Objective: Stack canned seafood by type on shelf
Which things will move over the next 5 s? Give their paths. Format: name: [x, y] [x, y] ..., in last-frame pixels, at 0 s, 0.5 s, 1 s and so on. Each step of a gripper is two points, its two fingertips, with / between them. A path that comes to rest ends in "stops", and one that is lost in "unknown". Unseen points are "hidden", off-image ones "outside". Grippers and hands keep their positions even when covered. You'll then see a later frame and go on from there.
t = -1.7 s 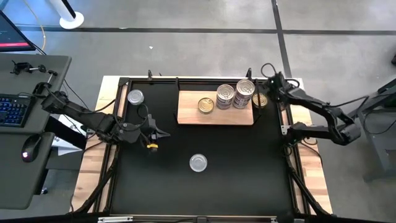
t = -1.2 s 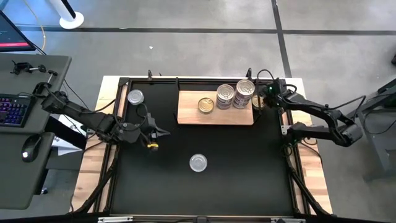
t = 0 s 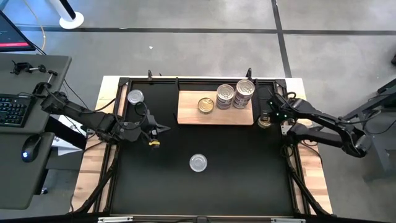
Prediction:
gold flat can: [265, 121] [263, 126] [261, 128] [257, 129] [255, 136] [254, 145] [256, 149] [260, 160] [252, 172] [235, 178] [222, 183]
wooden shelf: [215, 108] [215, 108] [215, 108] [211, 107] [209, 107] [208, 108] [207, 111] stops
gold flat can: [206, 105] [206, 105] [205, 105] [202, 104] [200, 105] [199, 105] stops
tall silver labelled can: [225, 97] [225, 97] [224, 97] [221, 96] [219, 97] [217, 98] [217, 101] stops
tall silver labelled can: [243, 94] [243, 94] [242, 94] [239, 94] [237, 95] [236, 97] [236, 101] stops
left gripper: [171, 128]/[171, 129] [170, 128]/[170, 129] [170, 128]/[170, 129] [170, 128]/[170, 129] [170, 128]/[170, 129] [170, 128]/[170, 129] [173, 131]/[173, 132] [177, 132]/[177, 133] [178, 142]/[178, 144] [189, 157]/[189, 159] [197, 166]/[196, 168]
right gripper: [262, 120]/[260, 118] [261, 124]/[259, 122] [260, 126]/[258, 124] [256, 126]/[254, 124] [254, 132]/[252, 130] [252, 140]/[251, 138] [254, 144]/[252, 142] [259, 155]/[257, 154] [254, 166]/[252, 164] [238, 174]/[236, 172] [225, 180]/[223, 178]

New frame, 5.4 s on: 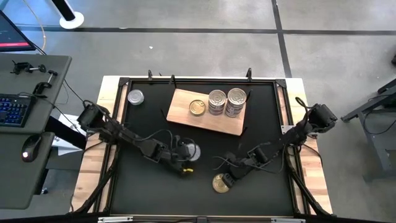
gold flat can: [222, 183] [222, 183] [222, 183] [222, 183] [220, 182] [217, 177] [213, 167] hidden hidden hidden hidden
silver flat can: [192, 152] [179, 141] stops
left gripper: [191, 158]/[191, 160] [180, 143]/[179, 145] [194, 158]/[193, 160] [208, 174]/[207, 175] [215, 181]/[214, 183] [211, 172]/[210, 173] [205, 156]/[204, 158] [176, 149]/[175, 151] [174, 154]/[173, 155] [174, 151]/[173, 152] [174, 148]/[174, 150]
right gripper: [225, 180]/[223, 178] [220, 178]/[217, 177] [221, 184]/[221, 176] [223, 190]/[224, 175] [220, 191]/[223, 173] [216, 186]/[219, 169] [211, 175]/[214, 159] [208, 152]/[210, 136] [209, 145]/[211, 130] [203, 136]/[205, 121] [197, 128]/[198, 113]

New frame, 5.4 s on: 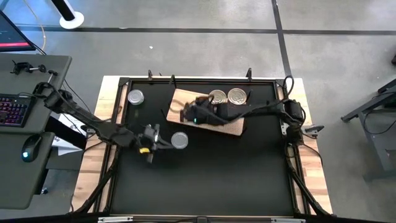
left gripper: [174, 146]/[174, 148] [170, 133]/[170, 134] [160, 126]/[160, 127] [160, 125]/[160, 126] [160, 126]/[160, 128] [160, 128]/[160, 129] [160, 128]/[160, 129] [160, 128]/[160, 129] [160, 128]/[160, 129] [157, 118]/[157, 119] [154, 108]/[154, 109]
right gripper: [192, 121]/[193, 106] [196, 116]/[197, 101] [193, 120]/[195, 105] [194, 121]/[199, 107] [194, 116]/[199, 102] [194, 114]/[199, 99] [194, 115]/[199, 100] [194, 115]/[199, 100] [194, 116]/[199, 101] [191, 114]/[202, 101] [188, 112]/[205, 102]

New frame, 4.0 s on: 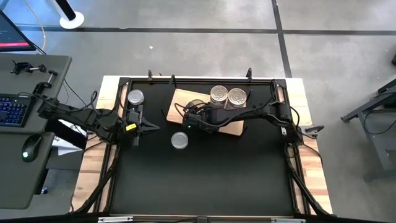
gold flat can: [196, 107] [196, 106] [196, 105] [196, 104] [196, 104] [197, 105] [200, 108] [205, 111] stops
wooden shelf: [206, 112] [206, 112] [206, 112] [206, 112] [206, 112] [207, 113] [211, 115] [216, 116] stops
gold flat can: hidden hidden [197, 108] [197, 108] [197, 108] [197, 108] [200, 112] [205, 114] stops
tall silver labelled can: [218, 98] [218, 98] [218, 98] [218, 98] [218, 98] [219, 99] [222, 101] [226, 101] stops
tall silver labelled can: [235, 103] [235, 103] [235, 103] [235, 103] [235, 103] [236, 103] [240, 103] [245, 103] stops
left gripper: [160, 128]/[160, 129] [157, 118]/[157, 119] [154, 108]/[154, 109] [155, 106]/[155, 107] [159, 109]/[159, 111] [163, 113]/[163, 115] [168, 120]/[168, 121] [175, 121]/[175, 123] [166, 122]/[166, 124] [169, 136]/[169, 138] [179, 143]/[178, 146]
right gripper: [194, 116]/[199, 101] [191, 114]/[202, 101] [188, 112]/[205, 102] [199, 119]/[215, 108] [219, 131]/[230, 117] [236, 141]/[243, 124] [241, 142]/[248, 125] [242, 141]/[249, 125] [242, 141]/[249, 125] [235, 151]/[241, 134] [220, 165]/[224, 148]

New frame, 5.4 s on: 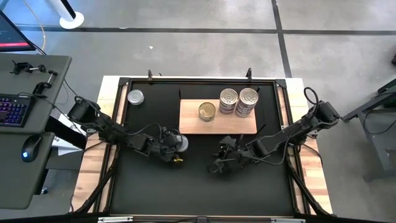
silver flat can: [179, 143] [180, 153] [181, 159] [181, 159] [179, 156] [182, 161] [182, 162] [182, 164] [181, 163] [177, 165] [183, 151]
left gripper: [182, 142]/[179, 149] [181, 155]/[180, 159] [179, 162]/[178, 164] [174, 159]/[174, 160] [177, 158]/[176, 160] [182, 164]/[181, 165] [179, 163]/[179, 164] [177, 162]/[177, 164] [178, 163]/[178, 165] [176, 166]/[176, 168] [170, 164]/[170, 166]
right gripper: [213, 164]/[217, 147] [203, 174]/[207, 156] [196, 178]/[200, 160] [194, 172]/[197, 155] [187, 165]/[186, 151] [185, 168]/[184, 154] [186, 170]/[184, 155] [187, 171]/[184, 155] [184, 171]/[182, 155] [178, 173]/[174, 157] [183, 159]/[181, 143]

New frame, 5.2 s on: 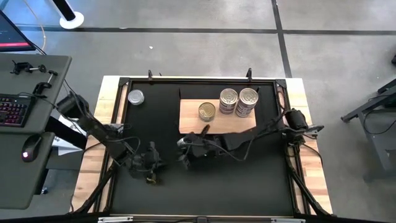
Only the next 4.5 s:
silver flat can: [185, 146] hidden hidden hidden hidden hidden [192, 123] [189, 125] stops
left gripper: [168, 163]/[168, 165] [164, 156]/[164, 158] [164, 155]/[164, 157] [164, 157]/[164, 159] [165, 158]/[165, 160] stops
right gripper: [185, 154]/[183, 138] [194, 144]/[193, 129] [193, 140]/[192, 125] [190, 140]/[190, 125] [189, 138]/[190, 123] [190, 135]/[191, 120] [190, 132]/[192, 116] [188, 133]/[190, 117] stops

